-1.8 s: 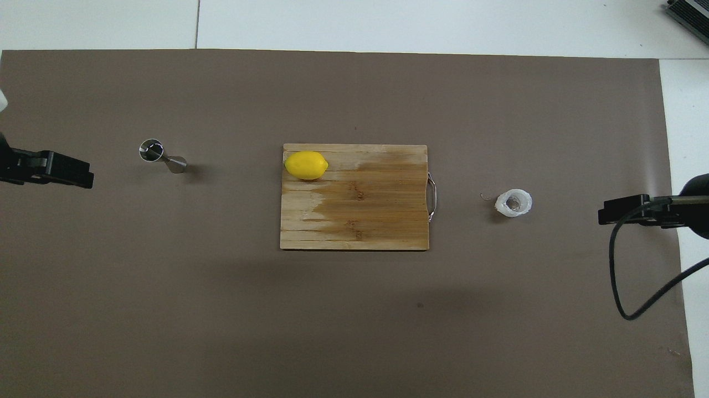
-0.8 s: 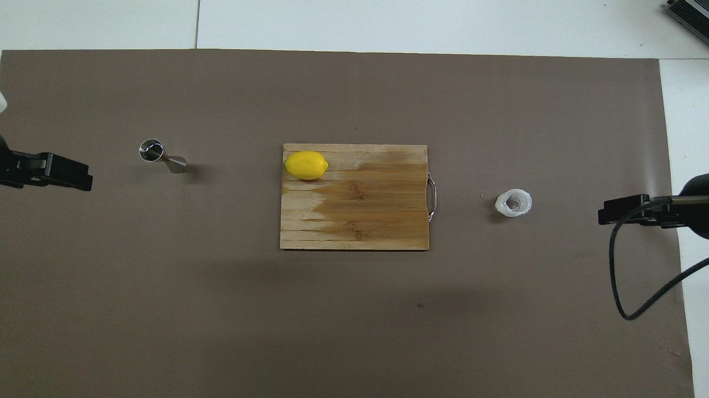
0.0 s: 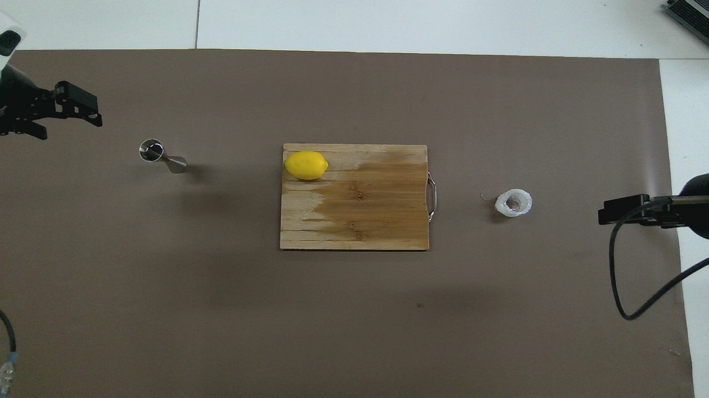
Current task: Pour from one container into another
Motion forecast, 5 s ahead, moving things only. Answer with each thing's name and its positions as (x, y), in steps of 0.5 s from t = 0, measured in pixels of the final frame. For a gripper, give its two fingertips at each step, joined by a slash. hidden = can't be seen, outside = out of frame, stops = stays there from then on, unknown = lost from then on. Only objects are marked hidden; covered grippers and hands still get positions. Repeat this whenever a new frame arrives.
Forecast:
metal jigger: (162, 157) (162, 157) (162, 157) (162, 157) (162, 157) (162, 157) (162, 157) (163, 157) (168, 150) (215, 143) (284, 142)
robot's left gripper: (94, 120)/(40, 132) (106, 106)/(71, 138) (101, 105)/(90, 148) (118, 126)/(120, 164) (136, 148)/(142, 183) (159, 152)/(169, 188) (158, 145)/(172, 181) (165, 146)/(174, 167) (168, 144)/(171, 153) (210, 132)/(214, 142) (289, 138)/(294, 148)

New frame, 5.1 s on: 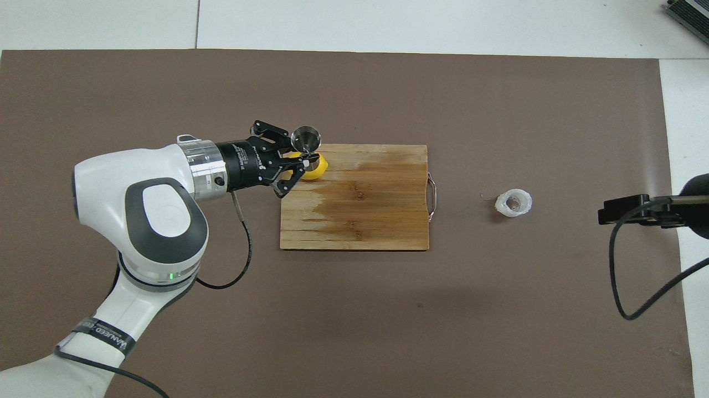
metal jigger: (307, 144) (343, 163) (359, 176) (358, 183) stops
robot's left gripper: (309, 142)/(313, 152) (355, 163)/(360, 173) (361, 174)/(365, 183) (358, 178)/(362, 187) (356, 175)/(361, 183) (355, 177)/(360, 185) (342, 165)/(361, 199) (341, 159)/(350, 199) (318, 139)/(311, 180) (274, 136)/(245, 167) (212, 140)/(164, 146)
robot's right gripper: (662, 220)/(603, 217) (662, 220)/(603, 217) (662, 220)/(603, 217) (662, 220)/(603, 217) (662, 220)/(603, 217) (662, 220)/(603, 217) (662, 220)/(603, 217) (689, 247)/(629, 242) (680, 208)/(638, 243) (652, 181)/(639, 232) (604, 191)/(607, 235)

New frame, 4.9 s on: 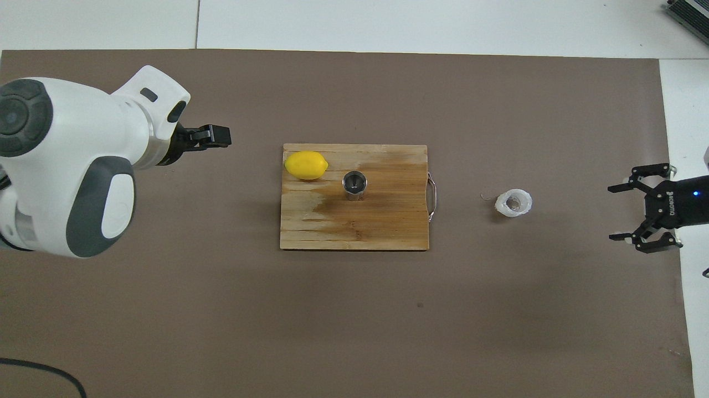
small clear cup: (513, 202) (513, 202) (513, 202) (512, 205) (501, 200) (468, 179) (451, 176) (428, 177) (405, 178) (396, 179) (390, 180)
robot's left gripper: (222, 139)/(176, 147) (137, 151)/(80, 148) (83, 165)/(16, 159) (90, 181)/(26, 175) stops
robot's right gripper: (611, 190)/(612, 235) (552, 185)/(555, 224) (522, 185)/(526, 222) (504, 195)/(508, 228) (498, 196)/(499, 216) (461, 177)/(458, 196) (450, 176)/(441, 194) (435, 177)/(420, 194) (418, 176)/(403, 196) (403, 175)/(392, 198) (404, 158)/(396, 182)

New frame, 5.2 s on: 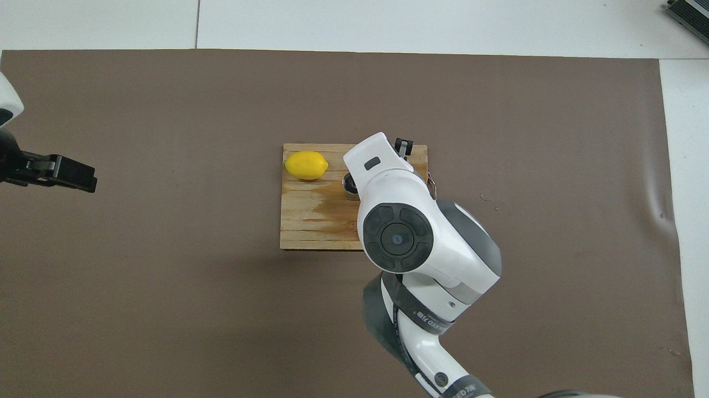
small clear cup: hidden (389, 168) (382, 168) (377, 170) (377, 170) (377, 170) (379, 169) hidden (436, 147) (495, 161) (521, 188)
robot's right gripper: (397, 156)/(391, 180) (389, 149)/(386, 173) (383, 154)/(383, 178) (379, 155)/(381, 178) (379, 156)/(381, 179) (379, 156)/(381, 179) (383, 155)/(383, 178) (389, 155)/(382, 178) (442, 133)/(432, 157) (498, 154)/(491, 175) (518, 179)/(513, 200)

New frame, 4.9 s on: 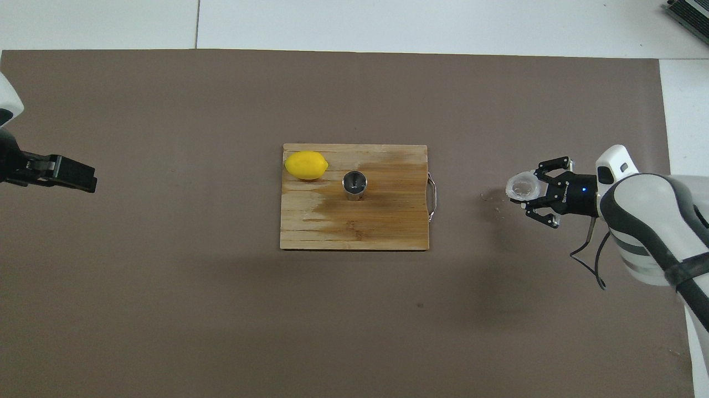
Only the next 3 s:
robot's right gripper: (518, 178)/(512, 199) (509, 184)/(504, 204) (529, 160)/(517, 199) (548, 167)/(532, 206) (547, 188)/(516, 213) (566, 217)/(523, 222) (636, 217)/(578, 221)

